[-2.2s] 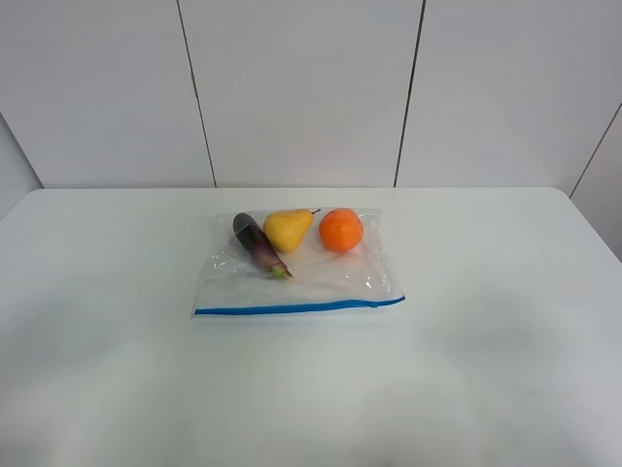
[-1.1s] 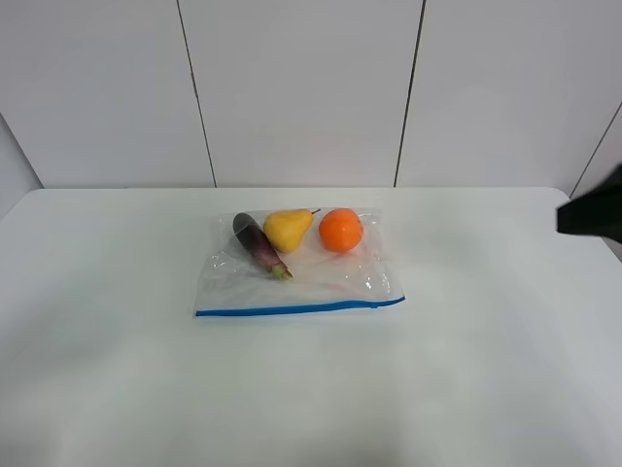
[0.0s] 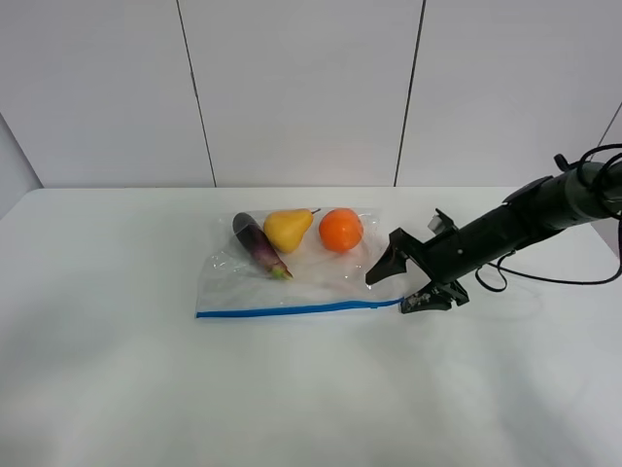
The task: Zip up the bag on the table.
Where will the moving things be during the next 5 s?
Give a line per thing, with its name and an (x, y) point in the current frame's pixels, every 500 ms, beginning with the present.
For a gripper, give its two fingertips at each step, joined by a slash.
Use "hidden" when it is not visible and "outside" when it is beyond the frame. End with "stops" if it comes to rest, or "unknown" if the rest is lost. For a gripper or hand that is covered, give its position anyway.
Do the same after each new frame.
clear zip bag with blue zipper: (296, 264) (296, 264) (296, 265) (296, 266) (295, 265) (288, 251) (275, 220) stops
purple eggplant: (259, 245) (259, 245) (259, 245) (259, 245) (259, 244) (256, 235) (252, 218) stops
yellow pear: (288, 229) (288, 229) (288, 229) (288, 229) (287, 228) (286, 224) (286, 215) stops
orange fruit: (341, 230) (341, 230) (341, 230) (341, 231) (340, 231) (337, 228) (331, 220) stops
right gripper: (367, 282)/(401, 310) (379, 296)/(394, 308) (383, 301)/(391, 307) (384, 303)/(389, 307) (383, 302)/(386, 306) (373, 280)/(375, 284) (359, 231)/(361, 236) stops

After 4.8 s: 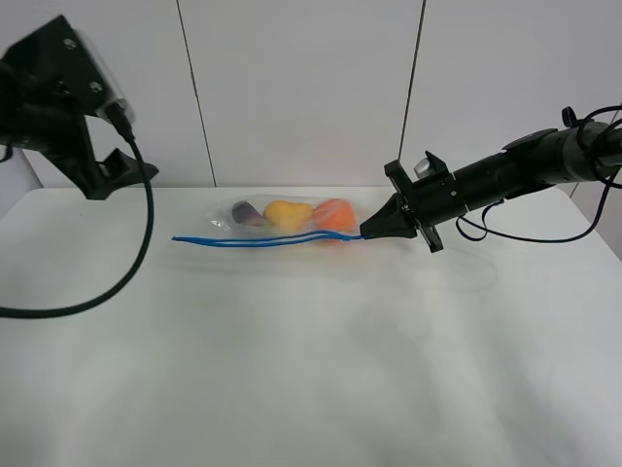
clear zip bag with blue zipper: (276, 223) (276, 223) (276, 223) (276, 223) (276, 223) (277, 224) (277, 224) (279, 220) (280, 213) (285, 211) (286, 211)
purple eggplant: (252, 219) (252, 219) hidden (252, 219) (252, 219) (252, 219) (252, 219) (253, 216) (265, 211) stops
yellow pear: (287, 216) (287, 216) hidden (287, 216) (287, 216) (287, 216) (287, 216) (291, 214) (300, 209) stops
left gripper: (157, 171)/(109, 113) (276, 225)/(243, 171) (346, 260)/(328, 202) (355, 259)/(335, 195) (354, 252)/(344, 210) (348, 240)/(346, 234) (347, 238)/(346, 234) (314, 226)/(312, 222) (262, 212)/(260, 208) (216, 201)/(214, 197) (196, 197)/(194, 193)

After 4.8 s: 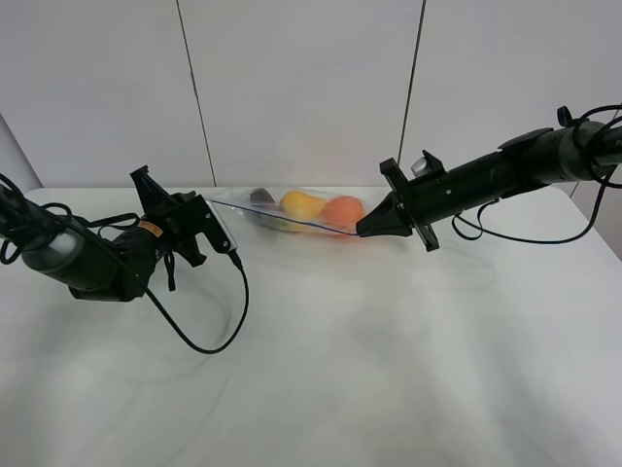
left gripper: (197, 197)/(195, 194) (194, 197)/(191, 192) (185, 210)/(154, 178) (177, 218)/(131, 170) (176, 213)/(145, 180) (174, 208)/(160, 190) (165, 234)/(107, 233) (146, 226)/(80, 223) (139, 224)/(69, 225) outside outside

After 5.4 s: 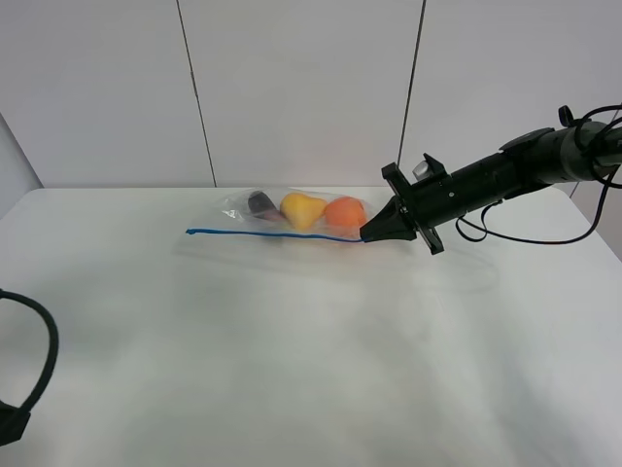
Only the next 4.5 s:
clear zip bag with blue zipper: (285, 216) (285, 216) (285, 220) (288, 236) (290, 244) stops
right gripper: (361, 235)/(364, 241) (361, 235)/(364, 241) (363, 235)/(373, 242) (374, 231)/(408, 246) (413, 225)/(466, 228) (457, 220)/(516, 216) (494, 245)/(562, 239) (542, 302)/(620, 291) outside outside

